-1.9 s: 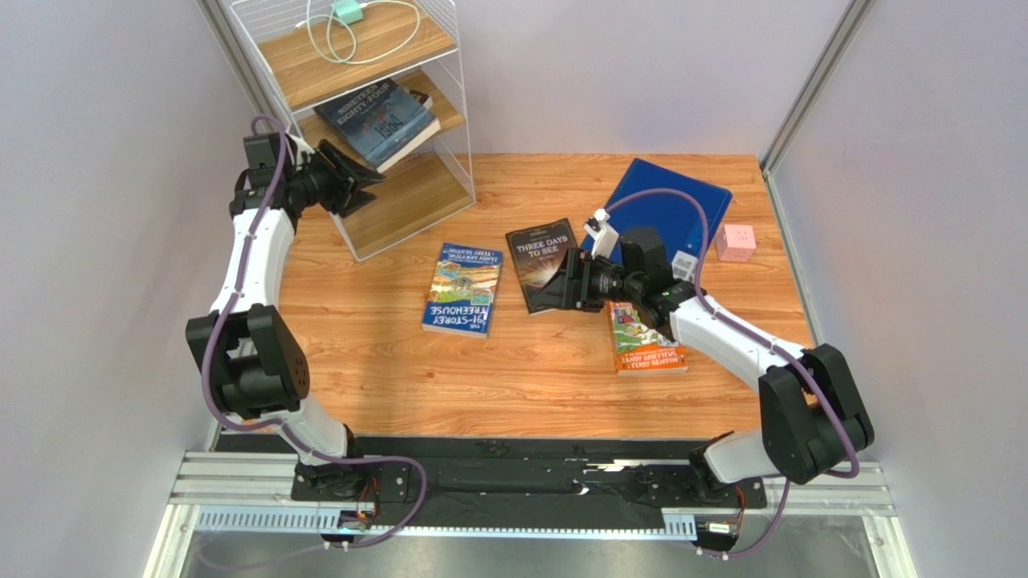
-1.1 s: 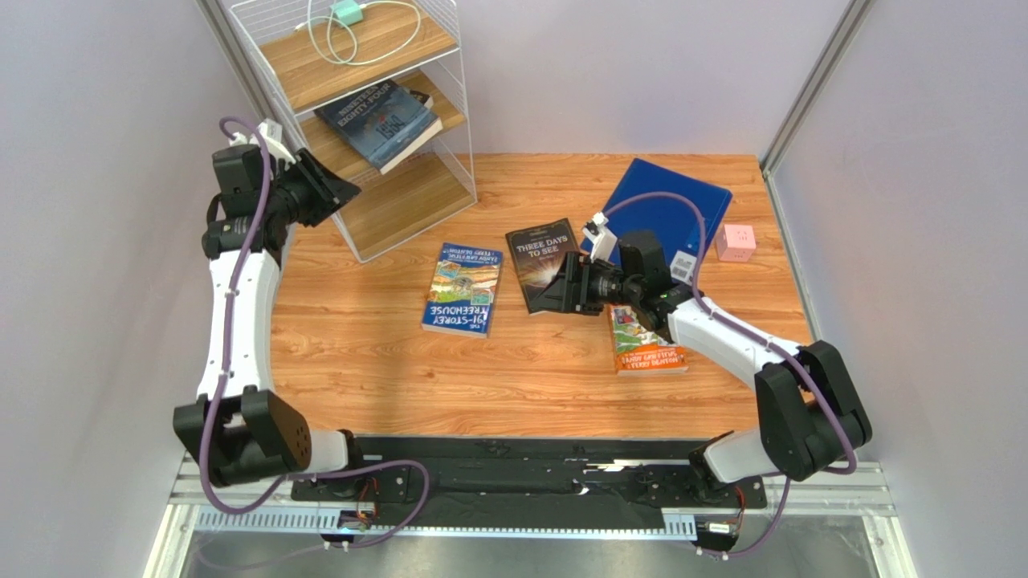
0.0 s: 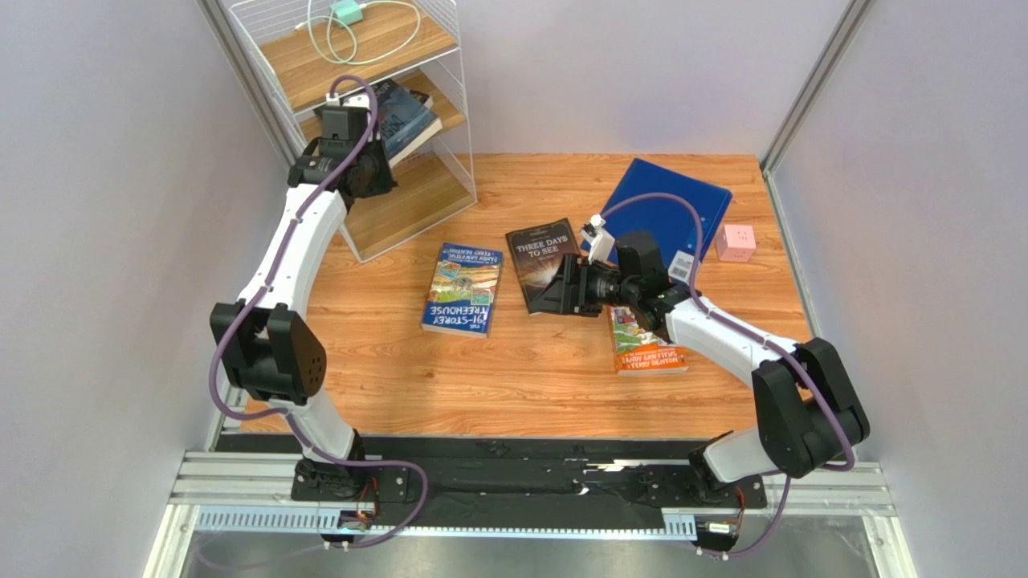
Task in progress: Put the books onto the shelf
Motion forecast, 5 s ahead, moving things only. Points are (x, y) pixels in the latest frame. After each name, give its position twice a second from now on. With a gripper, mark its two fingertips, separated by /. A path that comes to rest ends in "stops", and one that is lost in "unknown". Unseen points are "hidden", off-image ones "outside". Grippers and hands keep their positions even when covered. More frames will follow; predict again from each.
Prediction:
robot's left gripper: (389, 183)/(389, 183) (387, 179)/(387, 179) (388, 177)/(388, 177) (384, 170)/(384, 170) (419, 179)/(422, 179) (412, 174)/(435, 196) (400, 146)/(421, 170) (366, 135)/(391, 159) (383, 141)/(383, 141) (390, 128)/(390, 128) (392, 129)/(403, 138)

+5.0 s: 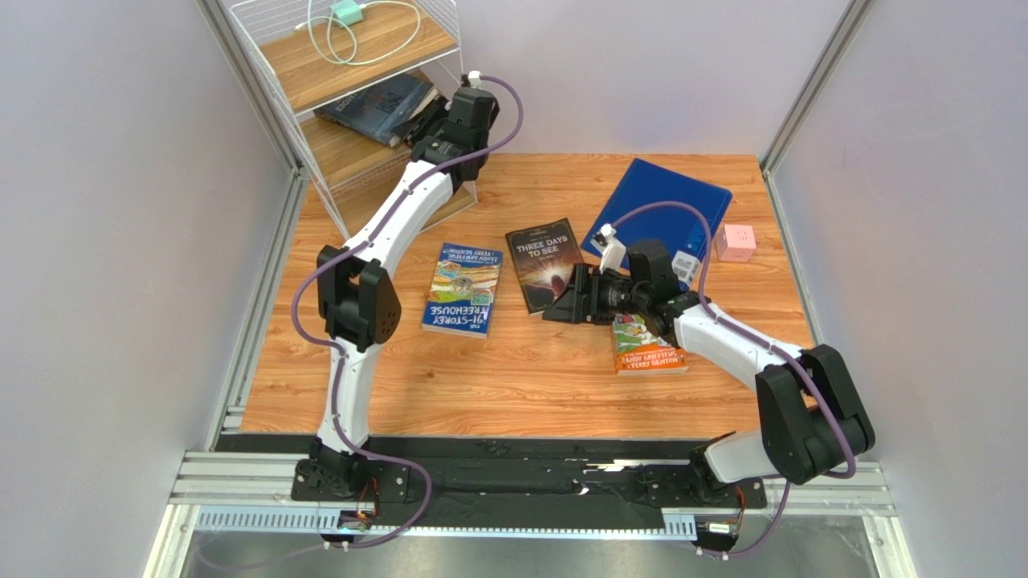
black Three Days to See book: (548, 265) (548, 265) (548, 265) (548, 265) (548, 265) (548, 265) (545, 264) (539, 258) (541, 257) (543, 232) (546, 221)
robot's left gripper: (395, 131)/(401, 136) (378, 123)/(412, 145) (401, 158)/(441, 181) (433, 311)/(473, 319) (486, 337)/(500, 335) (532, 297)/(532, 297) (518, 305)/(518, 305) (517, 306)/(517, 306) (516, 305)/(518, 305) (486, 291)/(519, 282) (498, 295)/(522, 283)
robot's right gripper: (544, 315)/(565, 316) (543, 314)/(563, 316) (542, 314)/(562, 316) (543, 308)/(566, 312) (562, 289)/(588, 295) (572, 275)/(599, 282) (561, 270)/(582, 277) (551, 262)/(560, 267) (546, 287)/(546, 287) (546, 269)/(547, 269) (548, 249)/(549, 249)

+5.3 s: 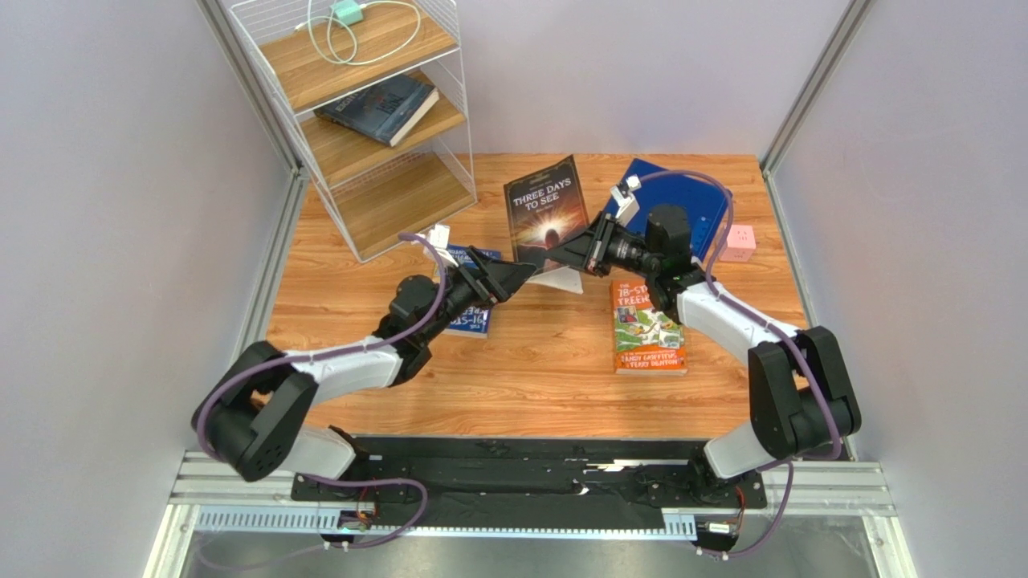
black Three Days to See book: (548, 215) (546, 206) (527, 212) (479, 236) (456, 220) (450, 197) (442, 197) (438, 193) (436, 198) (437, 203) (439, 208)
robot's left gripper: (518, 272)/(535, 266) (549, 260)/(549, 260) (526, 261)/(526, 261) (485, 281)/(485, 281) (460, 254)/(460, 254) (460, 224)/(460, 224) (452, 226)/(452, 226) (448, 219)/(448, 219) (445, 221)/(448, 217) (431, 242)/(445, 224) (429, 251)/(444, 233)
robot's right gripper: (548, 253)/(548, 254) (552, 251)/(552, 251) (556, 258)/(572, 263) (562, 267)/(580, 273) (561, 272)/(579, 277) (561, 279)/(578, 283) (561, 283)/(578, 287) (560, 286)/(577, 290) (560, 290)/(577, 294) stops

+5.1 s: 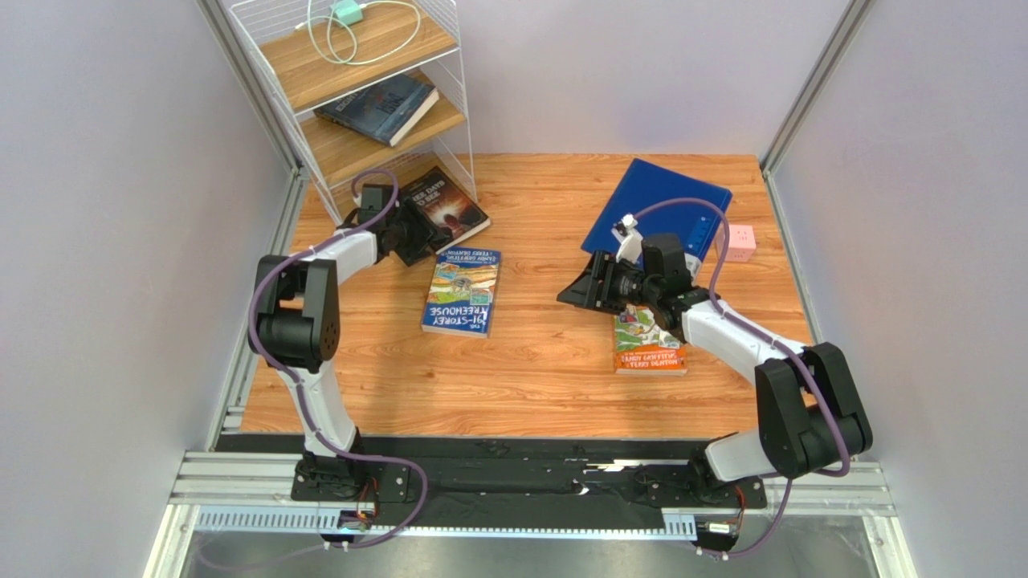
robot's left gripper: (431, 252)/(447, 235) (453, 243)/(455, 241) (457, 256)/(457, 256) (457, 244)/(457, 244) (449, 241)/(449, 241) (445, 236)/(445, 236) (453, 232)/(453, 232) (455, 232)/(455, 232) (453, 223)/(453, 223) (454, 222)/(454, 222) (461, 229)/(461, 229)

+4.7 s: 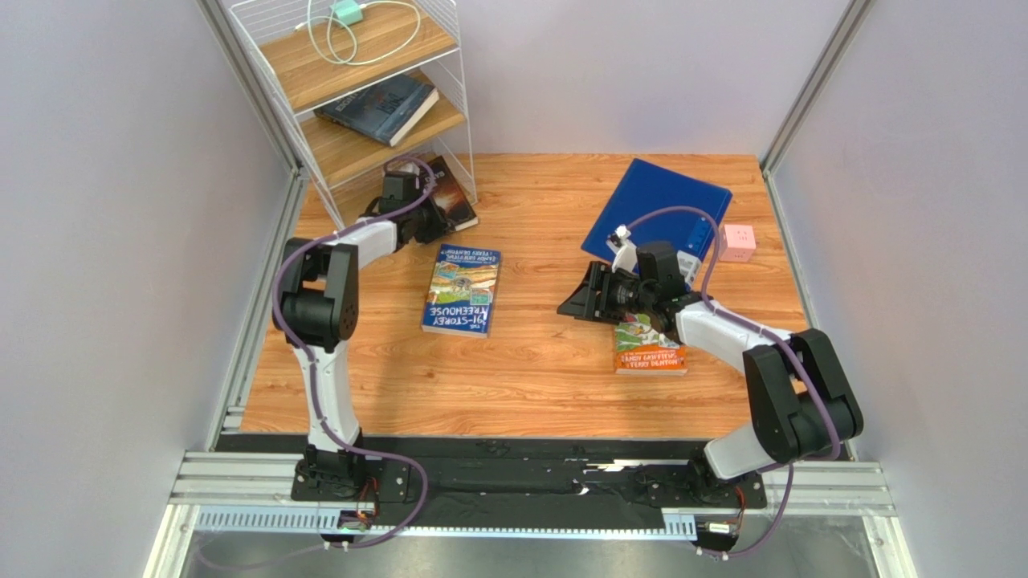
orange Treehouse book: (647, 326) (647, 326) (647, 326) (647, 326) (627, 317) (623, 312) (619, 303) (611, 283) (597, 269) (584, 263) (545, 263)
robot's left gripper: (453, 228)/(453, 228) (464, 230)/(464, 230) (526, 273)/(530, 273) (577, 327)/(586, 327) (582, 337)/(590, 337) (582, 338)/(590, 337) (564, 335)/(581, 335) (553, 317)/(575, 313) (579, 310)/(588, 307) (588, 301)/(591, 301) (536, 286)/(541, 287)
robot's right gripper: (559, 309)/(574, 313) (561, 313)/(577, 316) (619, 297)/(645, 306) (666, 330)/(696, 345) (633, 317)/(658, 330) (620, 310)/(638, 319) (621, 319)/(621, 319) (612, 285)/(612, 285) (598, 283)/(598, 283) (592, 281)/(598, 282) (589, 283)/(608, 287)

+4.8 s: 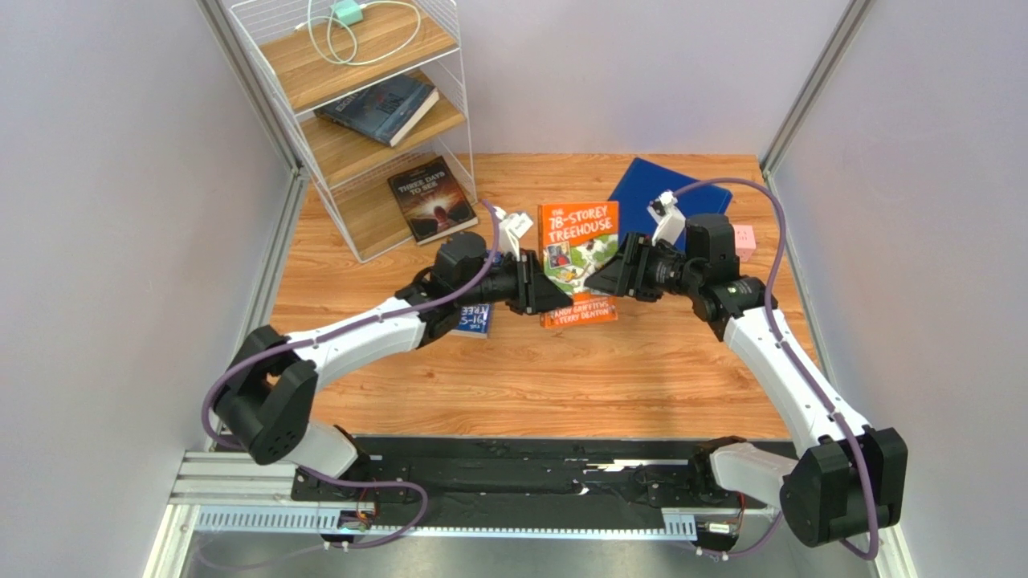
orange Treehouse book: (578, 265) (505, 262) (475, 236) (459, 218) (452, 215) (449, 218) (455, 226) (454, 225) (447, 216) (439, 205) (436, 197)
robot's left gripper: (566, 298)/(571, 299) (503, 295)/(507, 293) (475, 269)/(478, 265) (467, 244)/(470, 239) (455, 240)/(458, 234) (441, 251)/(452, 239) (438, 272)/(448, 263) (475, 270)/(475, 270) (475, 261)/(475, 261) (453, 254)/(453, 254) (445, 243)/(445, 243)
robot's right gripper: (588, 282)/(607, 285) (588, 286)/(608, 290) (586, 291)/(605, 295) (585, 296)/(603, 299) (584, 297)/(602, 300) (584, 300)/(602, 303) stops

